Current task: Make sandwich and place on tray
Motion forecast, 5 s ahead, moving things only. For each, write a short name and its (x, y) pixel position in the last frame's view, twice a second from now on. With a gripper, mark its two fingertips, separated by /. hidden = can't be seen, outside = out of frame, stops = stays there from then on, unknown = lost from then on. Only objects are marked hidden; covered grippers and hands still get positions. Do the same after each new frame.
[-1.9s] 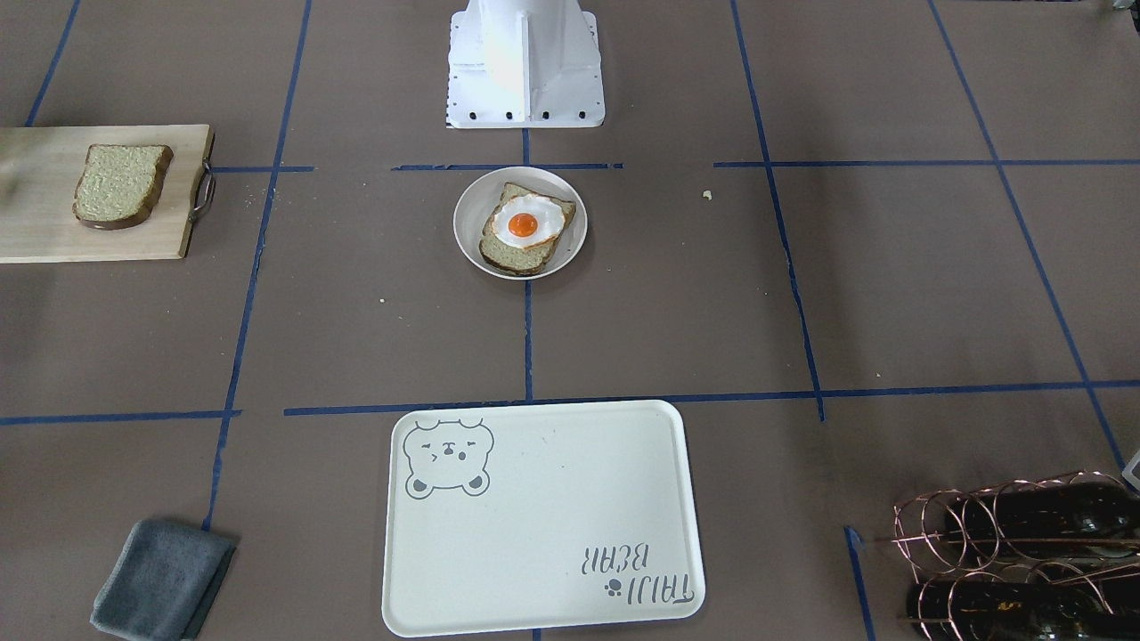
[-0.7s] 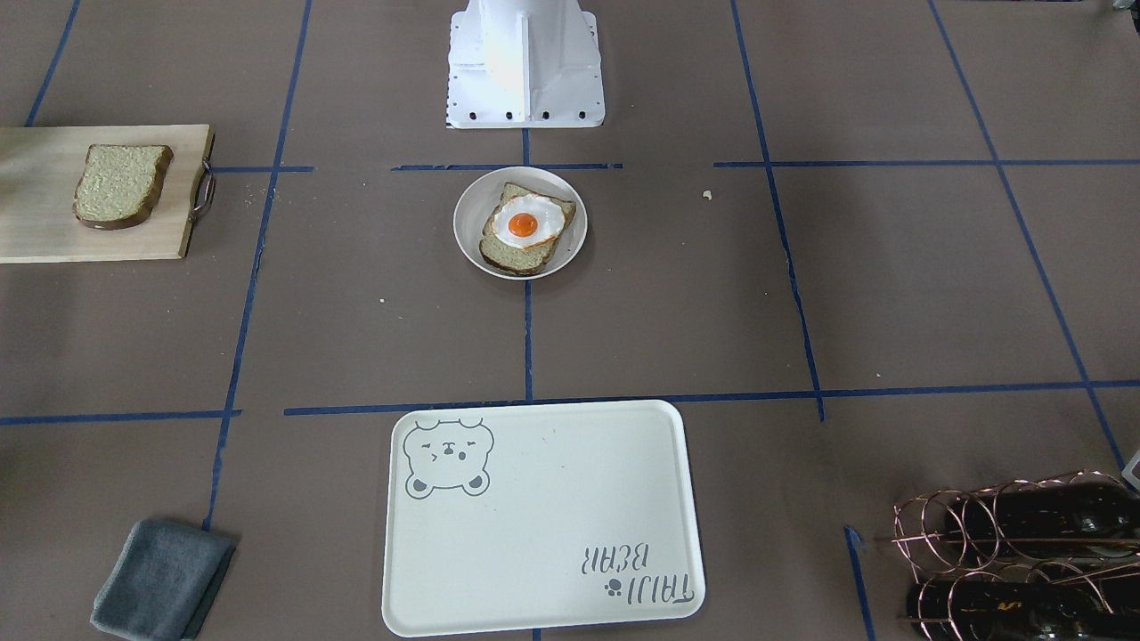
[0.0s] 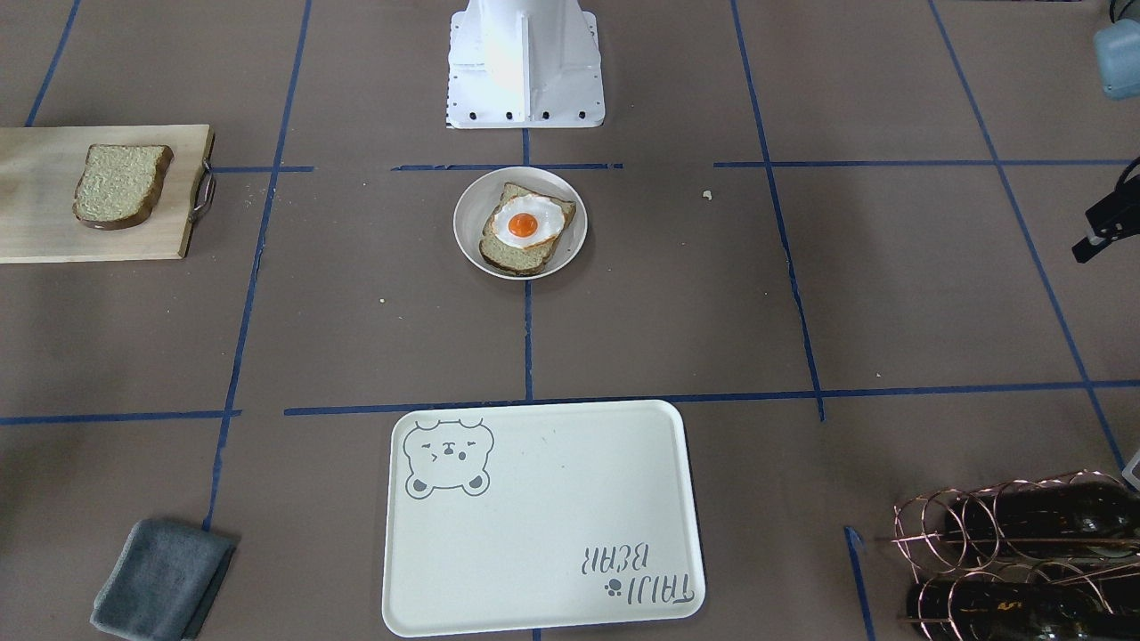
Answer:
plain bread slice: (121, 185) (121, 185) (121, 185) (121, 185) (121, 185) (121, 185) (121, 185) (121, 185) (125, 185) (133, 185) (182, 179)
robot's left gripper: outside/(1080, 258) (1029, 274)/(970, 263) (929, 261)/(877, 251) (831, 252)/(781, 246) (816, 250)/(766, 244) stops
robot's right gripper: outside (1, 237)/outside (61, 199)/(2, 205) (84, 183)/(26, 188) (104, 187)/(50, 192) (104, 185)/(61, 189) (99, 184)/(65, 186) (103, 182)/(72, 185) (93, 184)/(87, 184) (101, 182)/(97, 183) (136, 174)/(134, 175)

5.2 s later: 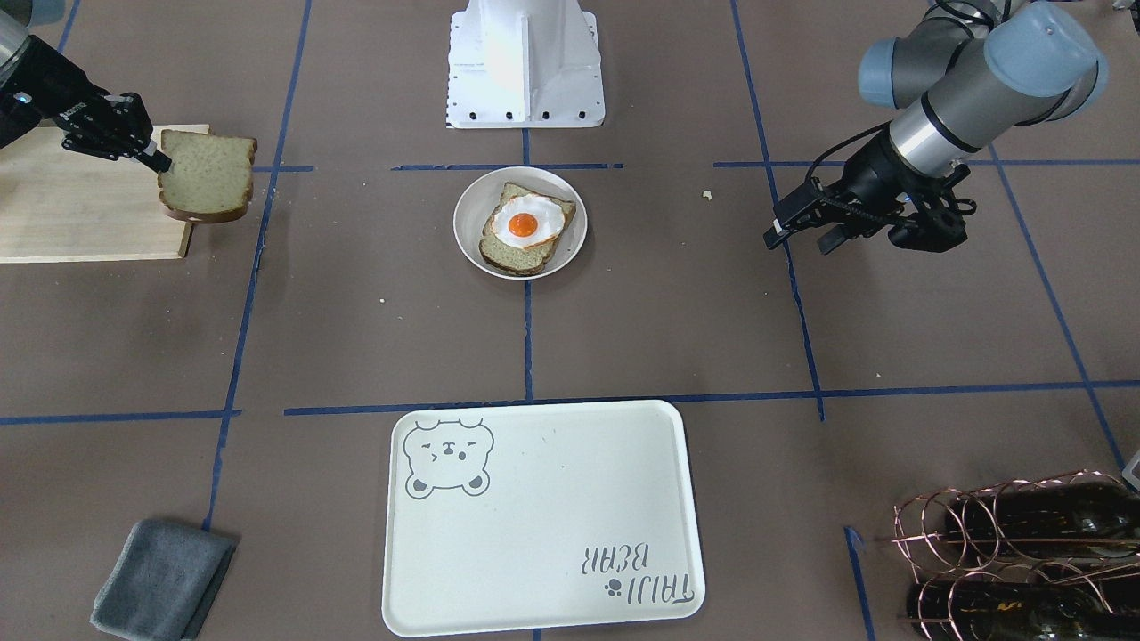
plain bread slice: (207, 176) (320, 185) (433, 195) (536, 204) (531, 211) (524, 217) (518, 220) stops
robot's left gripper: (817, 250)/(768, 245) (819, 254)/(769, 250) (818, 257)/(768, 253) (817, 259)/(768, 255) (817, 262)/(768, 259) (813, 264)/(764, 261) (787, 261)/(737, 256) (715, 248)/(665, 244) (645, 224)/(603, 222) (605, 217)/(574, 217) (596, 225)/(569, 225)
robot's right gripper: (169, 171)/(167, 172) (265, 177)/(264, 179) (413, 190)/(412, 192) (505, 194)/(503, 195) (503, 202)/(501, 202) (489, 207)/(487, 208) (497, 203)/(472, 212) (484, 196)/(426, 202) (406, 222)/(339, 225) (354, 231)/(283, 238) (322, 233)/(249, 240)

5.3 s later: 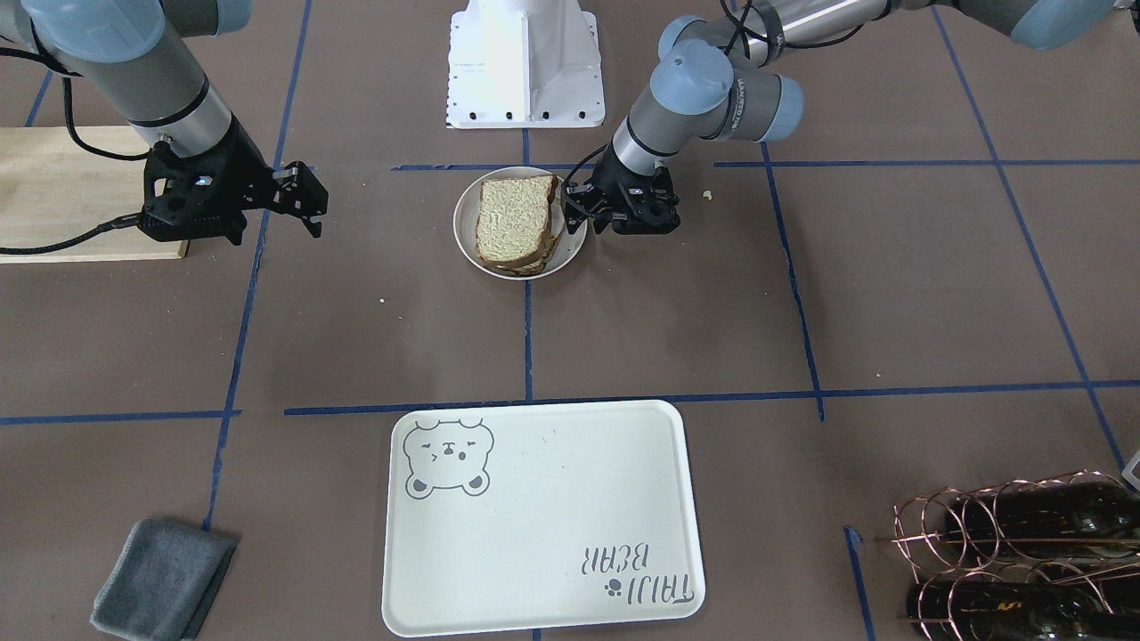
plain bread slice: (515, 221) (515, 221) (511, 227) (500, 235) (494, 264) (501, 323) (511, 388) (534, 483) (542, 501) (543, 513) (541, 518)
round white plate: (520, 223) (520, 223) (517, 228) (508, 234) (503, 261) (505, 317) (509, 379) (531, 470) (539, 490) (542, 499) (541, 500)
bread slice with fried egg: (525, 228) (525, 228) (521, 234) (513, 240) (508, 265) (508, 318) (511, 376) (531, 465) (538, 483) (541, 493) (540, 495)
robot's left gripper: (592, 229)/(568, 230) (584, 234)/(566, 234) (580, 236)/(566, 237) (569, 229)/(566, 229) (558, 216)/(555, 216) (560, 239)/(558, 239) (555, 326)/(554, 328) (566, 404)/(565, 407) (575, 429)/(574, 431) (581, 413)/(566, 433) (641, 334)/(599, 362)
robot's right gripper: (317, 233)/(244, 240) (312, 232)/(239, 239) (307, 229)/(234, 235) (282, 228)/(207, 236) (202, 230)/(123, 242) (135, 235)/(53, 250) (79, 239)/outside outside outside outside outside

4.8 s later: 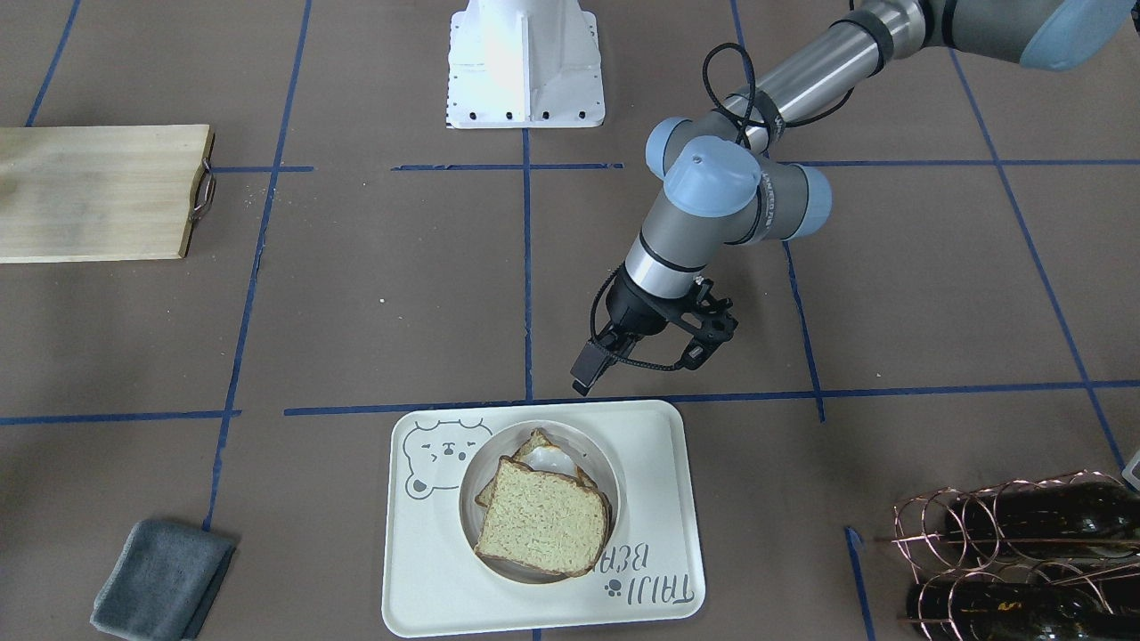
robot's left gripper: (614, 362)/(580, 393) (703, 301)/(652, 320) (850, 295)/(786, 308) (1058, 293)/(981, 297) outside outside outside outside stops

